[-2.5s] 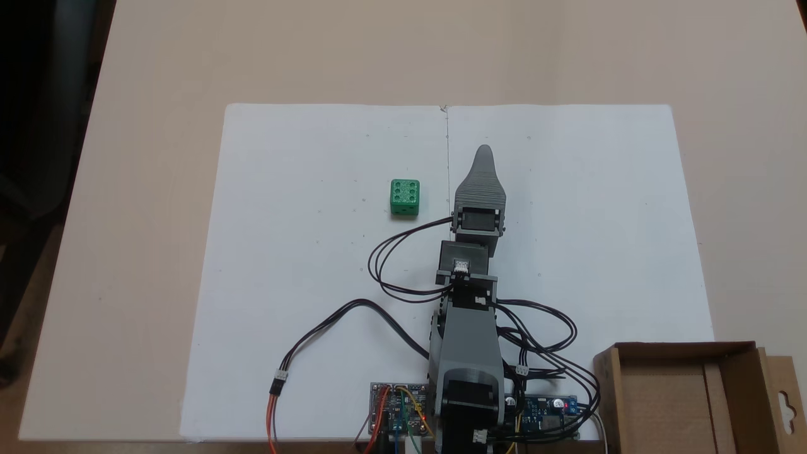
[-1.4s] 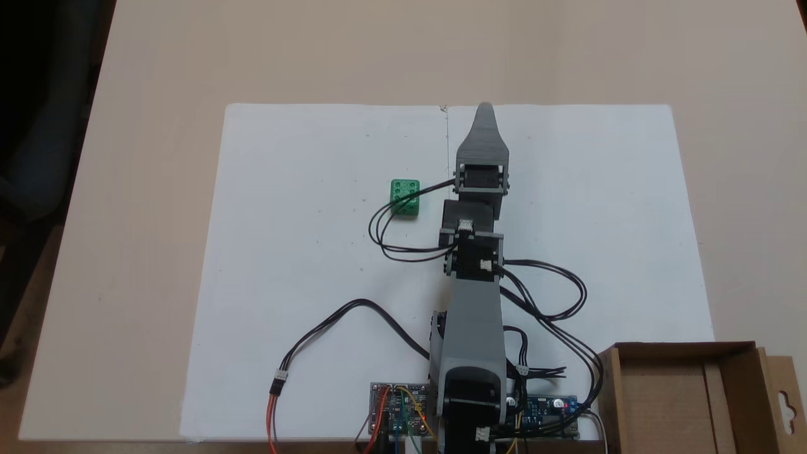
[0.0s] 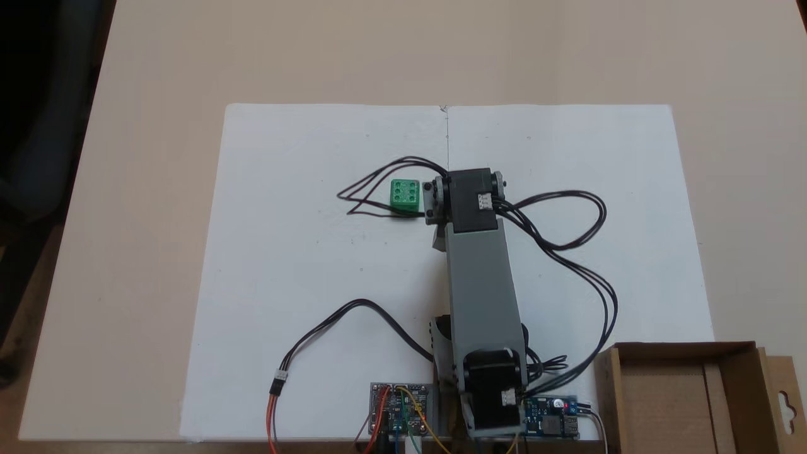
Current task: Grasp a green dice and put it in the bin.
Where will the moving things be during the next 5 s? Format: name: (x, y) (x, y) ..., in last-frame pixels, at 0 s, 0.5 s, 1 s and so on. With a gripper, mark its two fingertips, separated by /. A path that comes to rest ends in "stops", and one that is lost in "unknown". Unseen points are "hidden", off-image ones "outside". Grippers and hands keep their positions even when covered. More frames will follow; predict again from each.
gripper: (432, 175)/(447, 216) (357, 161)/(388, 190) (346, 150)/(378, 178) (347, 146)/(380, 171) (353, 148)/(386, 173) (354, 157)/(386, 181) (357, 163)/(388, 186) (363, 172)/(393, 194) (366, 180)/(394, 200) (377, 191)/(393, 202) (379, 148)/(395, 162)

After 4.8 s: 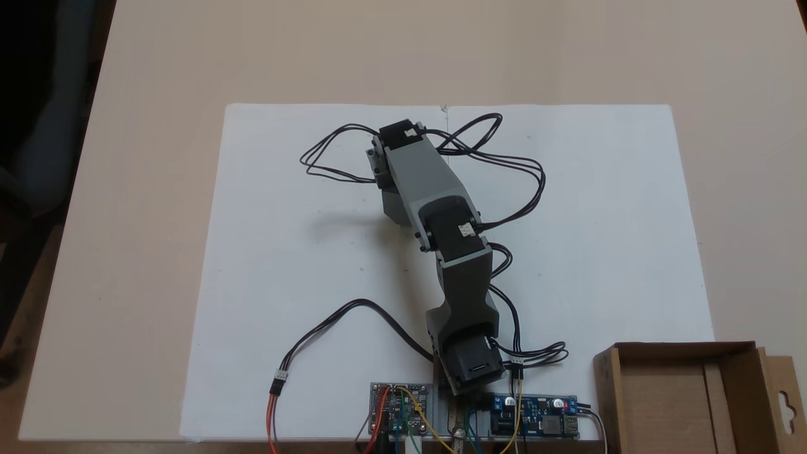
gripper: (383, 187)/(399, 200) (366, 93)/(384, 110) (506, 74)/(507, 99) (685, 167)/(661, 183) (764, 316)/(730, 315) (759, 378)/(727, 369) (789, 397)/(726, 375) outside/(745, 318) (689, 91)/(646, 131) (470, 14)/(468, 67) (448, 77)/(450, 124)

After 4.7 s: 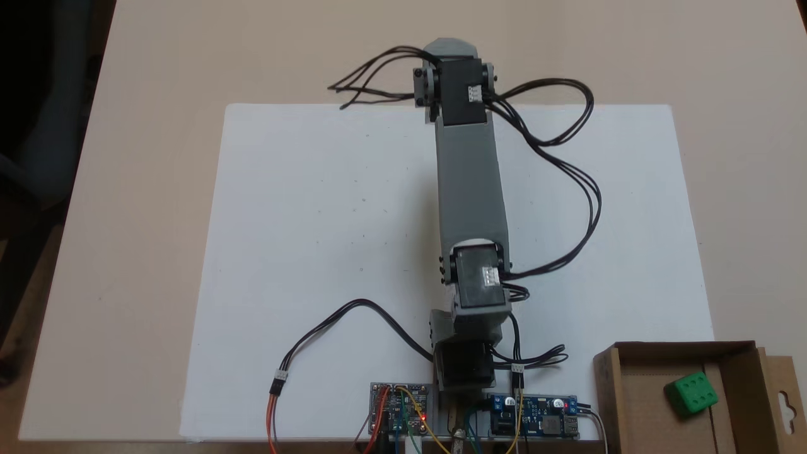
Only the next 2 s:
gripper: (432, 28)/(437, 78) (465, 111)/(464, 155) (464, 169)/(461, 208) (466, 170)/(463, 202) (469, 146)/(463, 164)

